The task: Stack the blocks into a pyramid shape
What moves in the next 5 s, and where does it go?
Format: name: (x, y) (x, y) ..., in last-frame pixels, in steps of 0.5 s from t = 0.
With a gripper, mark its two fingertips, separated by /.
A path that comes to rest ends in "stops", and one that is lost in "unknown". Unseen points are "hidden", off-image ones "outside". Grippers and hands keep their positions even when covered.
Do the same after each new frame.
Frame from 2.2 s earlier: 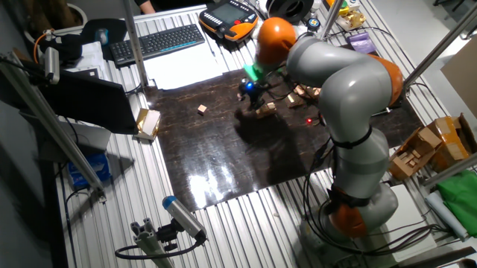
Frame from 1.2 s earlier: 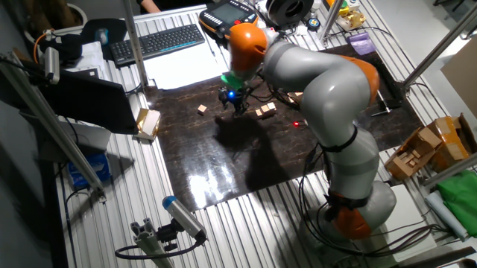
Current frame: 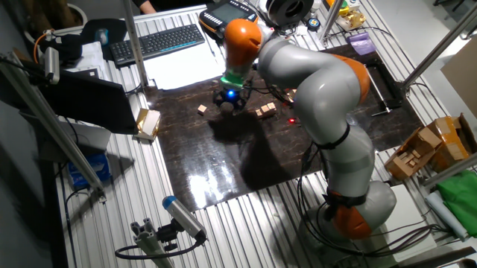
small wooden cube: (202, 109) (202, 109) (202, 109) (202, 109) (202, 109) (202, 109) (202, 109) (202, 109) (205, 106) (219, 105) (232, 104)
gripper: (217, 109)/(230, 113) (205, 108)/(219, 113) (201, 104)/(214, 111) (197, 104)/(210, 112) (196, 104)/(209, 111) (197, 105)/(208, 111) (197, 106)/(207, 112) (200, 108)/(206, 111) (207, 104)/(214, 106) (220, 104)/(227, 105) (230, 105)/(236, 105)

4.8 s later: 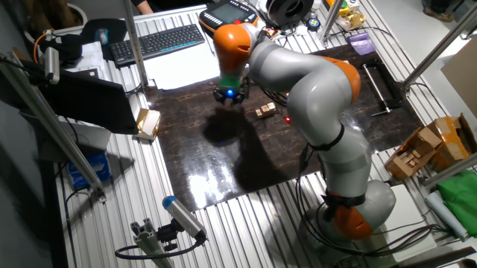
small wooden cube: (228, 103) (233, 104) (232, 104) (237, 102) (249, 99) (262, 95) (267, 96) (270, 98) (269, 101) stops
gripper: (225, 105)/(231, 106) (228, 105)/(235, 105) (228, 106)/(235, 105) (233, 102)/(239, 101) (246, 101)/(252, 100) (257, 99)/(264, 97) (264, 100)/(270, 98) (265, 102)/(271, 100) stops

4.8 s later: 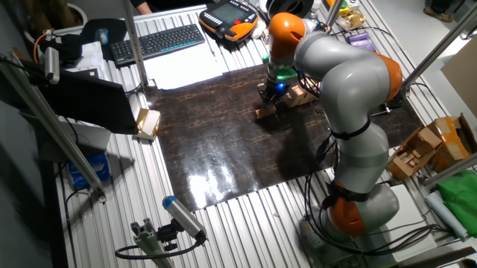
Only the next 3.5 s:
gripper: (266, 105)/(271, 103) (265, 105)/(271, 103) (265, 105)/(271, 103) (265, 105)/(271, 103) (264, 105)/(272, 102) (262, 100)/(270, 98) (256, 96)/(258, 96) (250, 97)/(250, 97)

